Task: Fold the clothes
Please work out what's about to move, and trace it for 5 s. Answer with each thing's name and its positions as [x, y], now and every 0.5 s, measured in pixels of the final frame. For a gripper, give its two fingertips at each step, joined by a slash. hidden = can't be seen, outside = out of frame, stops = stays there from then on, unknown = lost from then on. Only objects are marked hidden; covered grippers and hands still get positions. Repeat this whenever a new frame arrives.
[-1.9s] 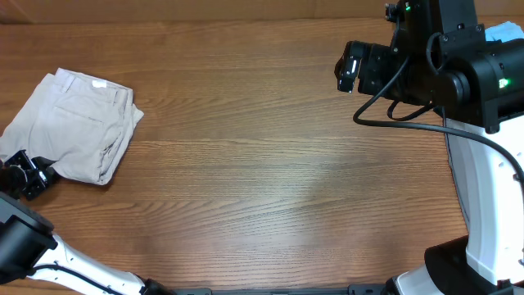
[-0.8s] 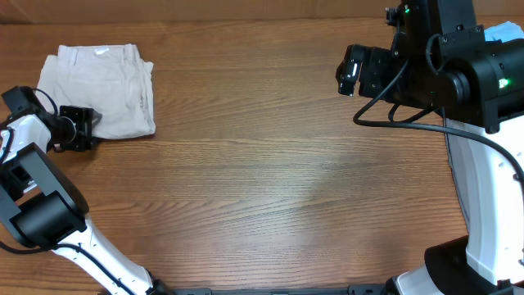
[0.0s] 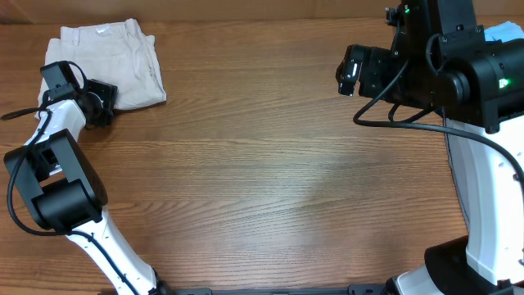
robot's left gripper: [112, 109]/[116, 91] [91, 114]/[95, 93] [89, 109]/[94, 87] [90, 105]/[96, 84] [94, 100]/[101, 78] [92, 120]/[102, 87] [73, 136]/[87, 105] [79, 165]/[115, 135] [102, 198]/[144, 177] stops
robot's right gripper: [338, 75]/[389, 84] [338, 75]/[389, 84] [338, 75]/[389, 84] [338, 75]/[389, 84] [338, 75]/[389, 84] [338, 75]/[389, 84] [351, 72]/[404, 83] [433, 154]/[490, 159] [412, 179]/[465, 190] [403, 161]/[455, 173] [403, 162]/[455, 174]

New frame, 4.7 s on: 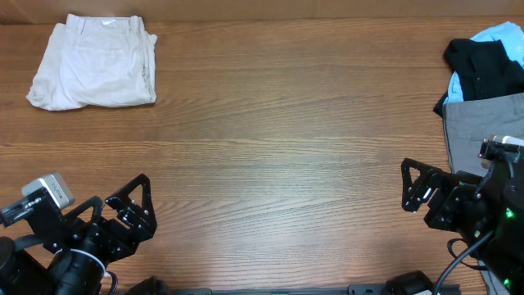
robot's left gripper: [102, 198]/[145, 177] [102, 198]/[145, 177] [103, 198]/[145, 177] [103, 198]/[145, 177] [103, 198]/[145, 177] [103, 198]/[145, 177] [103, 198]/[145, 177] [103, 198]/[145, 177] [104, 200]/[146, 178] [116, 202]/[163, 190] [159, 161]/[205, 181]
robot's right gripper: [403, 162]/[455, 173] [403, 163]/[456, 175] [400, 150]/[446, 162] [379, 161]/[418, 165] [378, 165]/[421, 164] [387, 160]/[432, 160] [382, 165]/[424, 165] stops

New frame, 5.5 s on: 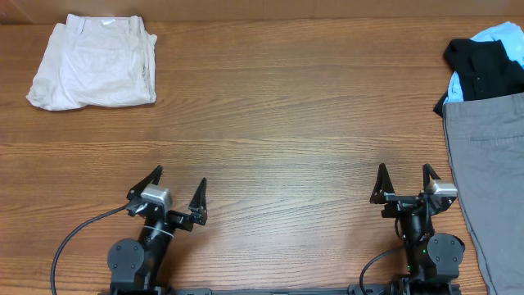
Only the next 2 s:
robot's left gripper: [160, 168]/[202, 177] [137, 175]/[180, 172] [132, 176]/[175, 172] stops

